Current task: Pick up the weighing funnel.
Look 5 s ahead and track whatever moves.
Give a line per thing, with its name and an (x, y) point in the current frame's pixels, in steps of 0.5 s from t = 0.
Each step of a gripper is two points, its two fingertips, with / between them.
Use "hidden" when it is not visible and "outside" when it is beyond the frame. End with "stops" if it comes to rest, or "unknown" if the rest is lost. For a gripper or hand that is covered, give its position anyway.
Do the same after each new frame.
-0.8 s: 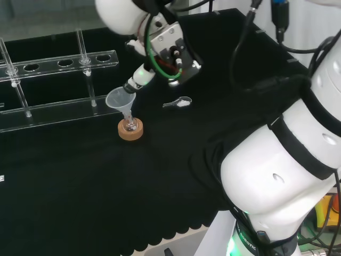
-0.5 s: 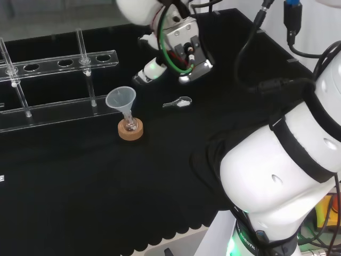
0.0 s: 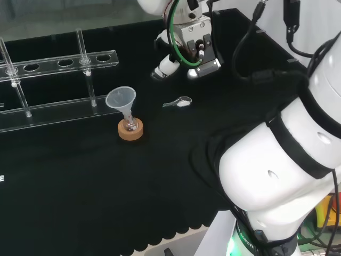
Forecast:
robot gripper: (155, 77)/(158, 46) (162, 87)/(164, 58) (170, 96)/(170, 70) (176, 105)/(174, 81) (179, 108)/(177, 86) (182, 109)/(180, 87) (184, 108)/(182, 87) (185, 109)/(183, 87) (186, 110)/(184, 88) (182, 112)/(179, 90) (180, 112)/(177, 90)

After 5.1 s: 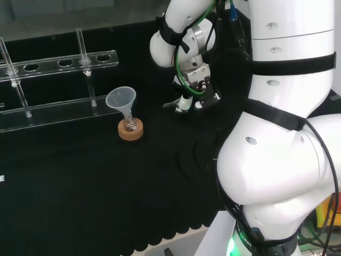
glass weighing funnel with white powder: (180, 102) (180, 102) (179, 103) (179, 103) (180, 103) (181, 103) (182, 103) (181, 97) (180, 89) (182, 84) (184, 81)
robot gripper: (180, 112)/(177, 90) (183, 111)/(180, 90) (182, 109)/(180, 94) (182, 109)/(181, 98) (183, 109)/(182, 99) (184, 110)/(183, 99) (185, 110)/(184, 99) (184, 104)/(183, 93) (184, 97)/(183, 85) (187, 92)/(185, 80) (189, 89)/(187, 77)

